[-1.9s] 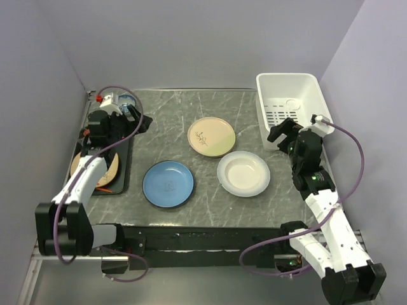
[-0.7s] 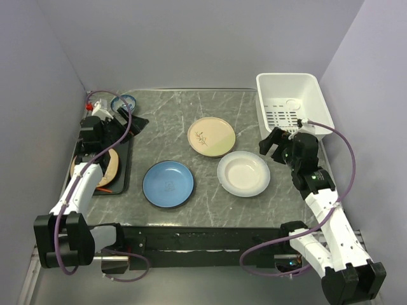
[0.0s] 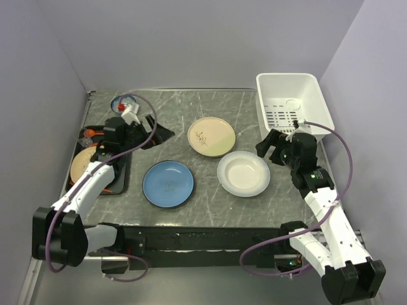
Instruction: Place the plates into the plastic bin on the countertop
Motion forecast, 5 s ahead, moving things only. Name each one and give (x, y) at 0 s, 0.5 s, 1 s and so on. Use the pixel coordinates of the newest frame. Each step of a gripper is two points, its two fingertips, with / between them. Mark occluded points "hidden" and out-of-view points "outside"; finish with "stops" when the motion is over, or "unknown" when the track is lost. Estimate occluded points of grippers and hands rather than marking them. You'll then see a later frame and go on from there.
large white plate: (244, 173) (244, 173) (244, 173) (244, 173) (244, 173) (248, 173) (248, 172) (242, 171) (226, 162) (206, 151) (197, 148)
robot's left gripper: (160, 138)/(173, 133) (190, 156)/(204, 152) (208, 164)/(220, 162) (216, 168)/(226, 166) (220, 170)/(227, 168) (226, 170)/(227, 170) (230, 167)/(230, 167) (225, 167)/(225, 167) (207, 158)/(207, 158) (186, 152)/(186, 151) (175, 149)/(176, 149)
robot's right gripper: (258, 146)/(276, 152) (255, 149)/(274, 155) (255, 151)/(273, 157) (256, 156)/(275, 163) (257, 159)/(275, 166) (256, 161)/(275, 168) (256, 161)/(275, 168) (259, 158)/(277, 165) (257, 158)/(275, 165) (238, 156)/(254, 160) (218, 152)/(232, 155)

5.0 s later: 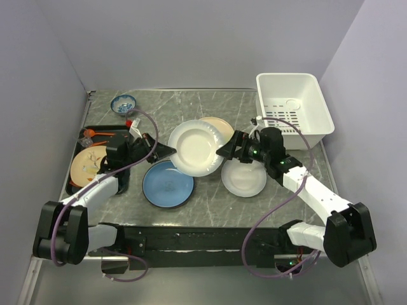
large white plate: (196, 148) (198, 151) (200, 154) (200, 154) (201, 159) (204, 161) (205, 161) (209, 151) (219, 134) (225, 125) (235, 113)
robot's left gripper: (175, 150)/(176, 150) (177, 152)/(177, 152) (178, 154)/(178, 154) (179, 154)/(180, 154) (172, 152)/(180, 148) (145, 153)/(161, 144) (144, 157)/(160, 147) (146, 159)/(162, 149) (147, 160)/(163, 150) stops
robot's right gripper: (217, 151)/(231, 154) (214, 153)/(226, 156) (213, 156)/(221, 159) (216, 158)/(216, 158) (217, 161)/(218, 162) (219, 163)/(220, 163) (220, 165)/(222, 165) (225, 152)/(226, 153) (235, 138)/(236, 139) (239, 131)/(240, 132) (250, 120)/(251, 122)

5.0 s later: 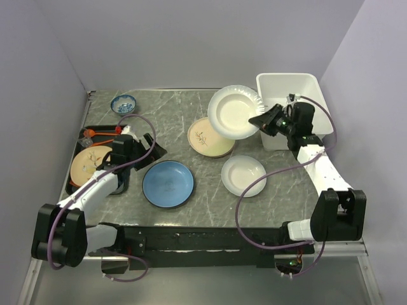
large white plate: (236, 112) (247, 107) (256, 99) (266, 96) (270, 94) (278, 91) (284, 90) (289, 91) (290, 94) (289, 97) (288, 98)
robot's right gripper: (250, 120)/(251, 121) (259, 117)/(260, 118) (268, 111)/(269, 113) (275, 108)/(275, 109) (278, 106)/(278, 108) (286, 103)/(286, 105) (291, 102)/(291, 104) (294, 108)/(294, 109) stops

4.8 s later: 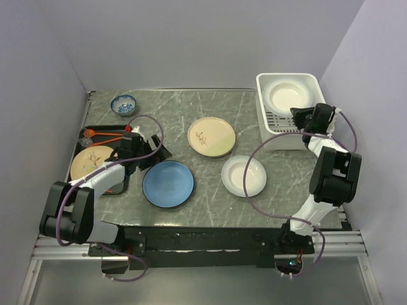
large white plate: (288, 97) (287, 100) (286, 103) (284, 108) (283, 107) (284, 110) (284, 113) stops
robot's left gripper: (155, 163)/(171, 155) (155, 163)/(171, 155) (155, 163)/(171, 155) (156, 163)/(172, 155) (156, 164)/(172, 155) (157, 164)/(172, 156) (158, 163)/(174, 155) (162, 162)/(177, 156) (177, 164)/(192, 161) (182, 163)/(197, 160) (197, 169)/(211, 166)
robot's right gripper: (292, 109)/(292, 111) (291, 113)/(291, 115) (290, 113)/(291, 116) (289, 110)/(290, 116) (286, 110)/(288, 118) (285, 117)/(291, 127) (295, 114)/(304, 126) (295, 106)/(305, 119) (288, 91)/(299, 104) (273, 111)/(284, 122) (269, 135)/(281, 145)

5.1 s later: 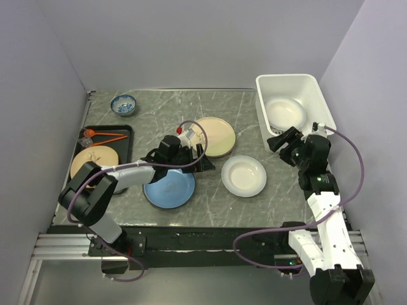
smaller white plate: (244, 176) (244, 176) (244, 176) (244, 176) (245, 176) (248, 175) (238, 174) (225, 169) (214, 163) (214, 162) (217, 163)
robot's left gripper: (201, 169)/(215, 167) (211, 169)/(222, 168) (218, 172)/(227, 171) (223, 172)/(230, 171) (226, 174)/(228, 174) (231, 170)/(231, 170) (224, 171)/(224, 171) (209, 165)/(209, 165) (193, 159)/(193, 159) (195, 161)/(195, 161) (200, 161)/(200, 161)
robot's right gripper: (269, 140)/(281, 149) (264, 150)/(275, 159) (263, 150)/(274, 159) (263, 151)/(275, 160) (264, 152)/(276, 161) (264, 152)/(276, 161) (264, 154)/(277, 162) (256, 154)/(268, 161) (232, 156)/(243, 160) (230, 159)/(241, 162) (230, 165)/(238, 168)

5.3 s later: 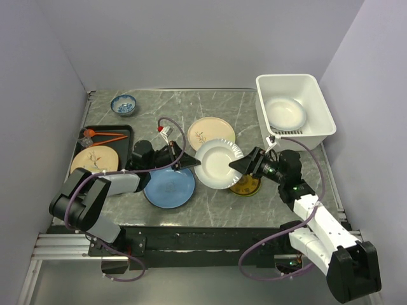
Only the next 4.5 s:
smaller white plate: (219, 164) (218, 163) (219, 165) (219, 168) (219, 170) (219, 171) (220, 172) (221, 163) (229, 146) (241, 130)
robot's left gripper: (200, 162)/(200, 162) (199, 162)/(199, 162) (199, 161)/(199, 161) (196, 158)/(203, 155) (172, 151)/(188, 146) (172, 157)/(187, 150) (168, 158)/(184, 151) (165, 161)/(181, 154) stops
robot's right gripper: (230, 163)/(237, 166) (233, 164)/(233, 164) (233, 165)/(233, 165) (235, 170)/(235, 170) (234, 172)/(234, 172) (236, 170)/(236, 170) (236, 172)/(236, 172) (236, 169)/(236, 169) (244, 144)/(244, 144) (256, 134)/(256, 134)

